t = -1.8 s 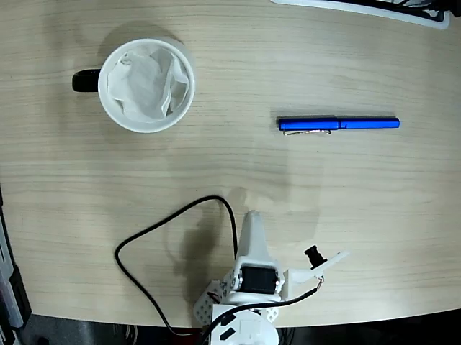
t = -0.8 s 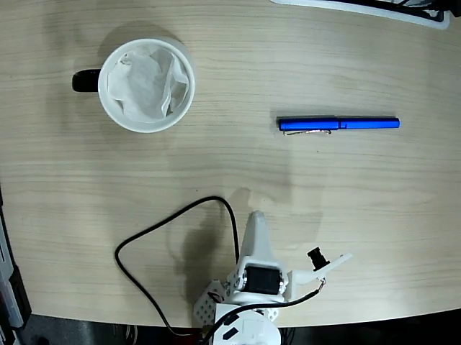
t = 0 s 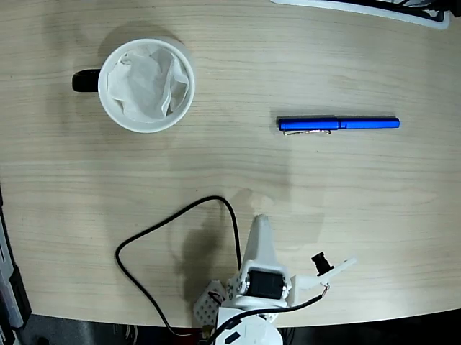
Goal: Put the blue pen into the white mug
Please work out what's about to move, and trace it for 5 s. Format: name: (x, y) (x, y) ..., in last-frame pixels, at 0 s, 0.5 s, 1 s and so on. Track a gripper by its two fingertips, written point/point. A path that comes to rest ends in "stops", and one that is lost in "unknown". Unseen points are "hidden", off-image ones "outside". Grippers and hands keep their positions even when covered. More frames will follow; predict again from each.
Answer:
gripper: (260, 218)/(260, 218) (278, 227)/(278, 227) (317, 231)/(317, 231) (338, 191)/(338, 191) (330, 170)/(330, 170) (325, 166)/(327, 151) (320, 146)/(323, 108) (310, 151)/(311, 114) (307, 146)/(309, 110) (308, 142)/(308, 129) (310, 138)/(310, 131)

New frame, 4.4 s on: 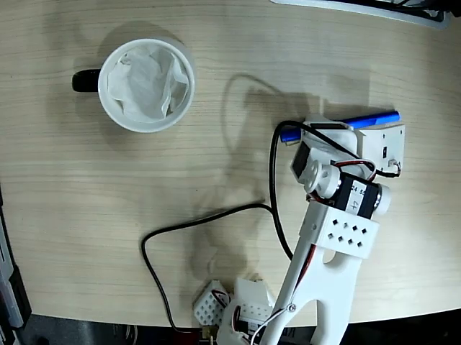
blue pen: (339, 126) (337, 127) (335, 128) (318, 129) (279, 126) (218, 129) (146, 150) (124, 143) (103, 136) (111, 118) (115, 97)
gripper: (308, 144)/(308, 126) (309, 139)/(310, 132) (305, 134)/(305, 127) (286, 128)/(287, 121) (237, 118)/(239, 111) (178, 121)/(183, 119) (70, 181)/(77, 180) (47, 171)/(53, 169) (69, 150)/(76, 147) (73, 139)/(88, 132) (80, 156)/(89, 152)

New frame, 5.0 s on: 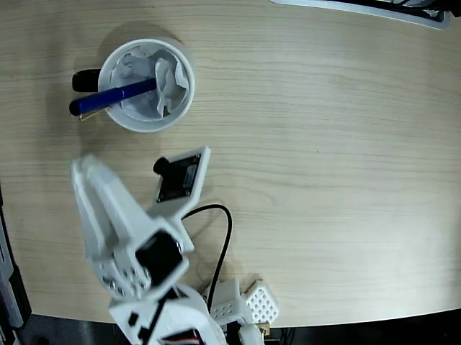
blue pen: (115, 96) (129, 72) (140, 54) stops
gripper: (82, 165)/(87, 163) (161, 198)/(161, 198) (228, 201)/(228, 201) (253, 220)/(253, 220) (257, 219)/(257, 219) stops

